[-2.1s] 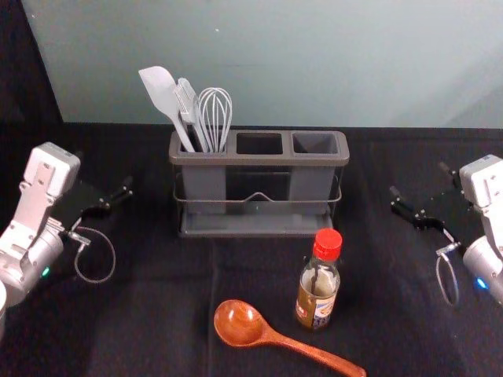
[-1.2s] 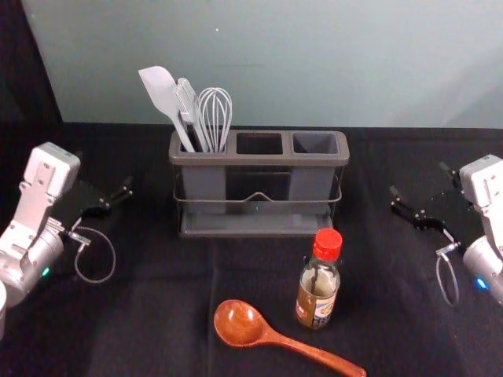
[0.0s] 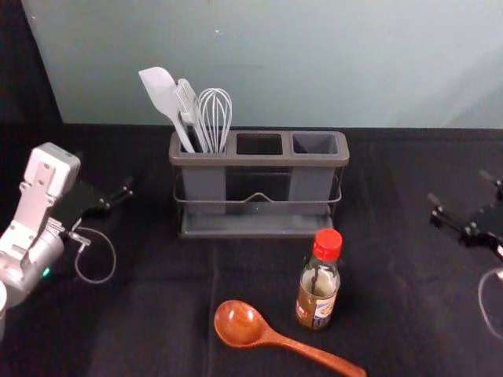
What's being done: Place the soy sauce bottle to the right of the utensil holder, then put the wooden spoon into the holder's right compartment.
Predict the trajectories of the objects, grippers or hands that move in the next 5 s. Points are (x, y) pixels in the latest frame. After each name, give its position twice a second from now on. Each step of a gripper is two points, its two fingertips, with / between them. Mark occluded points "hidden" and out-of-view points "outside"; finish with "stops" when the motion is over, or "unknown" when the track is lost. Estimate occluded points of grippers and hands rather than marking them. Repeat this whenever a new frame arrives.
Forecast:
soy sauce bottle with red cap: (318, 283) (318, 283) (318, 283) (318, 283) (318, 283) (318, 283) (318, 283) (330, 273) (342, 263) (368, 242) (403, 214)
robot's right gripper: (430, 203)/(479, 180) (416, 257)/(459, 224) (368, 297)/(406, 252) (329, 284)/(365, 239) (301, 267)/(336, 224) (288, 257)/(325, 216) (292, 252)/(321, 219) (301, 243)/(315, 227) (309, 235)/(324, 219) (368, 201)/(384, 188) (390, 173)/(406, 163)

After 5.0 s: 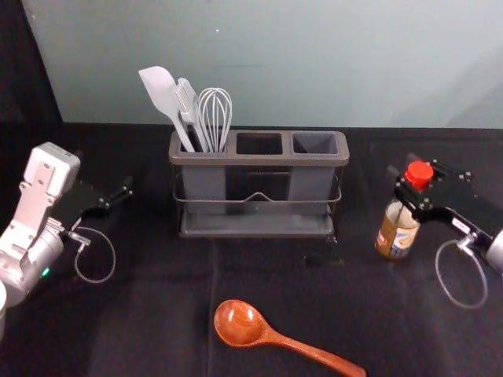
soy sauce bottle with red cap: (403, 214) (385, 196) (370, 187) (369, 188) (369, 188) (374, 187) stops
robot's right gripper: (390, 173)/(406, 163) (369, 157)/(384, 148) (359, 148)/(374, 139) (357, 149)/(372, 140) (357, 149)/(373, 140) (353, 151)/(377, 137) (346, 157)/(385, 133) (346, 157)/(385, 133) (346, 156)/(386, 133) (352, 144)/(393, 120) (365, 147)/(408, 120)

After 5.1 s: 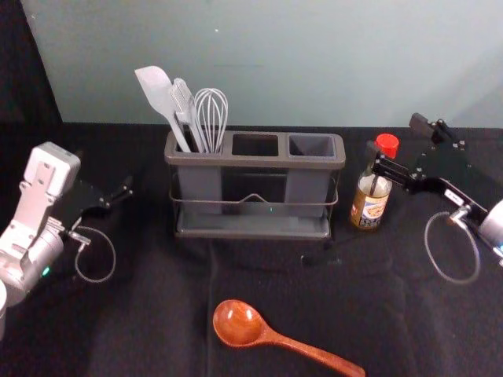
robot's right gripper: (368, 152)/(411, 124) (353, 211)/(390, 174) (307, 284)/(334, 234) (249, 325)/(269, 270) (235, 353)/(253, 303) (233, 353)/(251, 302) (226, 353)/(244, 302) (222, 351)/(239, 300) (221, 353)/(239, 303) (220, 354)/(238, 303) (221, 349)/(236, 307)

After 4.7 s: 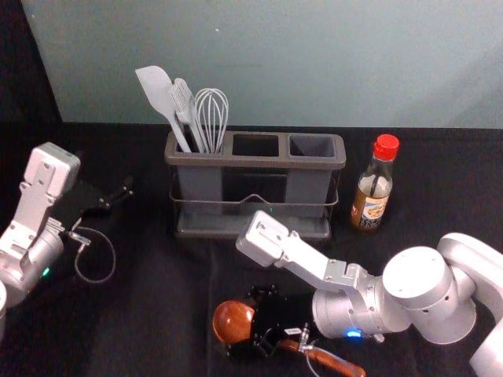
wooden spoon: (273, 337) (272, 332) (271, 295) (290, 202) (297, 123) (295, 73) (293, 50) (292, 47) (293, 55) (297, 66) (304, 80)
robot's right gripper: (221, 351)/(237, 306) (221, 349)/(236, 307) (212, 302)/(232, 259) (233, 194)/(263, 154) (256, 97)/(294, 64) (252, 44)/(293, 16) (254, 20)/outside (252, 20)/outside (256, 27)/(297, 2) (259, 39)/(299, 15) (271, 51)/(311, 29)

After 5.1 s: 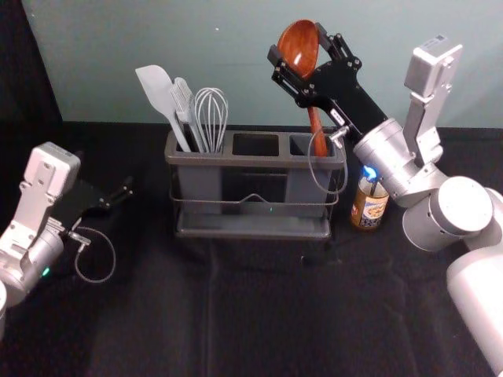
wooden spoon: (306, 82) (307, 94) (302, 114) (297, 134) (299, 142) stops
robot's right gripper: (272, 54)/(311, 32) (273, 65)/(312, 45) (275, 77)/(313, 57) (273, 81)/(313, 59) (271, 82)/(316, 58) (270, 82)/(315, 56) (281, 91)/(326, 63) (332, 126)/(378, 102) (360, 178)/(406, 157) (372, 209)/(422, 190) (375, 215)/(426, 197)

